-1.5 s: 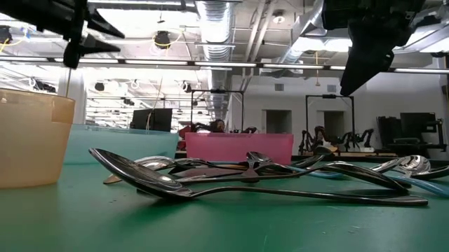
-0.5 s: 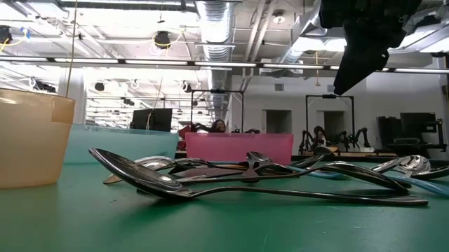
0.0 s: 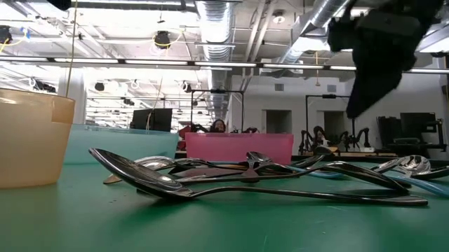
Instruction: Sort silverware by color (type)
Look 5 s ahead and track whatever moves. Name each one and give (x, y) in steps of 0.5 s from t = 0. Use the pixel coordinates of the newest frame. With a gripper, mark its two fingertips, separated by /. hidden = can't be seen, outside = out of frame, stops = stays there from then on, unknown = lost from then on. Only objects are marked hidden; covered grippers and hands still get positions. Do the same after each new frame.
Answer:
robot's left gripper: outside outside outside outside outside (99, 9)/outside (102, 18)/(91, 3) (103, 21)/(93, 6) (107, 39)/(97, 26) (108, 44)/(97, 31) (108, 48)/(97, 35)
robot's right gripper: (349, 114)/(351, 118) (352, 123)/(353, 128) (341, 122)/(342, 127) (299, 108)/(304, 113) (275, 118)/(282, 122) (285, 129)/(290, 130) (275, 151)/(282, 151) (271, 162)/(283, 161) (272, 166)/(284, 165) (277, 165)/(279, 165) (256, 135)/(257, 135)

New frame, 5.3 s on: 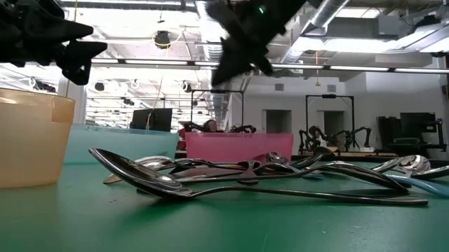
blue-handled spoon: (379, 176) (379, 176) (379, 176) (379, 176) (381, 173) (370, 164) (274, 124) (218, 27) hidden hidden hidden
robot's left gripper: (106, 46)/(94, 33) (105, 47)/(93, 33) (107, 48)/(97, 35) (109, 53)/(98, 40) (110, 54)/(100, 41) (110, 54)/(100, 41) (110, 54)/(100, 42) (113, 57)/(105, 44) (114, 57)/(107, 45) (115, 58)/(109, 47) (115, 59)/(110, 48)
robot's right gripper: (211, 85)/(211, 85) (288, 120)/(293, 121) (330, 127)/(350, 131) (340, 170)/(363, 171) (359, 185)/(364, 185) (349, 171)/(349, 171) (259, 123)/(260, 123) (159, 4)/(159, 5) outside outside (20, 10)/(20, 11)

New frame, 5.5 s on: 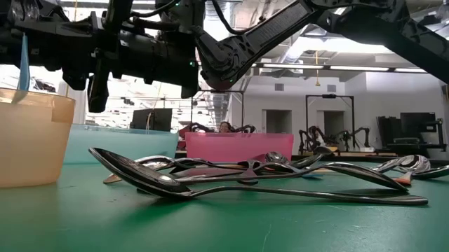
blue-handled spoon: (25, 53) (22, 57) (6, 67) hidden hidden hidden hidden hidden hidden hidden hidden
robot's right gripper: (18, 16)/(18, 18) (13, 24)/(13, 25) outside outside outside outside outside (56, 53)/(63, 77) (197, 47)/(198, 60) outside (293, 2)/(290, 12)

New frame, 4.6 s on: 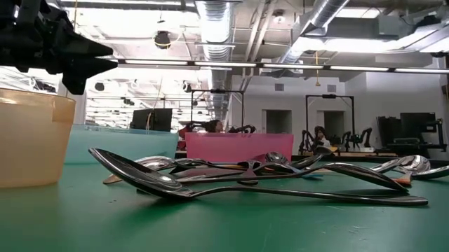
orange-handled spoon: (345, 170) (345, 170) (345, 170) (345, 170) (345, 170) (345, 170) (345, 170) (345, 170) (345, 170) (345, 170) (333, 151)
blue-handled spoon: (293, 167) (293, 167) (293, 167) (293, 167) (293, 167) (293, 167) (293, 167) (293, 167) (293, 167) (293, 167) (285, 153)
robot's left gripper: (117, 64)/(113, 53) (117, 50)/(112, 38) (117, 51)/(112, 39) (117, 52)/(113, 40) (117, 54)/(113, 43) (117, 55)/(113, 44) (117, 56)/(113, 44) (117, 57)/(113, 46) stops
robot's right gripper: outside (294, 18)/(293, 29) (321, 88)/(323, 97) (357, 133)/(362, 136) (362, 170)/(365, 169) (353, 172)/(357, 170) (339, 158)/(343, 158) (345, 165)/(345, 164) (353, 188)/(353, 185) (355, 189)/(355, 189) (346, 153)/(346, 153)

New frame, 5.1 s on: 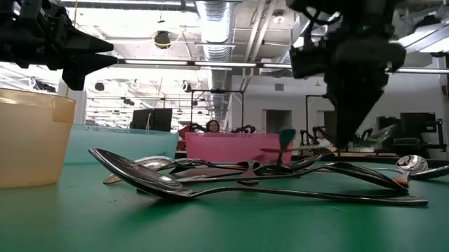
orange-handled spoon: (330, 146) (310, 92) (252, 66) (194, 40) (157, 32) (142, 46) (136, 72) (135, 88) (136, 107) (139, 113) hidden
blue-handled spoon: (283, 149) (270, 148) (271, 154) (272, 160) stops
robot's right gripper: (342, 147)/(342, 147) (322, 94)/(322, 94) (234, 53)/(234, 53) (172, 29)/(172, 29) (160, 34)/(160, 34) (134, 52)/(134, 52) (139, 67)/(140, 67) (136, 87)/(136, 87) (135, 101)/(135, 101) (138, 113)/(139, 113) (140, 119)/(141, 120)

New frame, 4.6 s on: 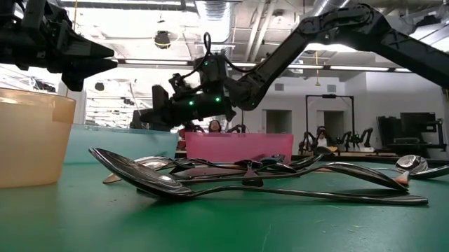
robot's left gripper: (117, 64)/(114, 55) (117, 66)/(114, 56) (117, 66)/(114, 56) (118, 68)/(116, 57) (117, 71)/(116, 61) (117, 71)/(116, 61) (117, 71)/(116, 61) (117, 72)/(117, 63) (117, 73)/(117, 64) stops
robot's right gripper: (139, 116)/(139, 116) (140, 119)/(141, 120) (140, 122)/(142, 123) (140, 128)/(142, 129) (139, 117)/(141, 119) (132, 84)/(134, 86) (146, 70)/(147, 71) (142, 69)/(144, 71) (142, 69)/(144, 71) (162, 44)/(163, 45) outside

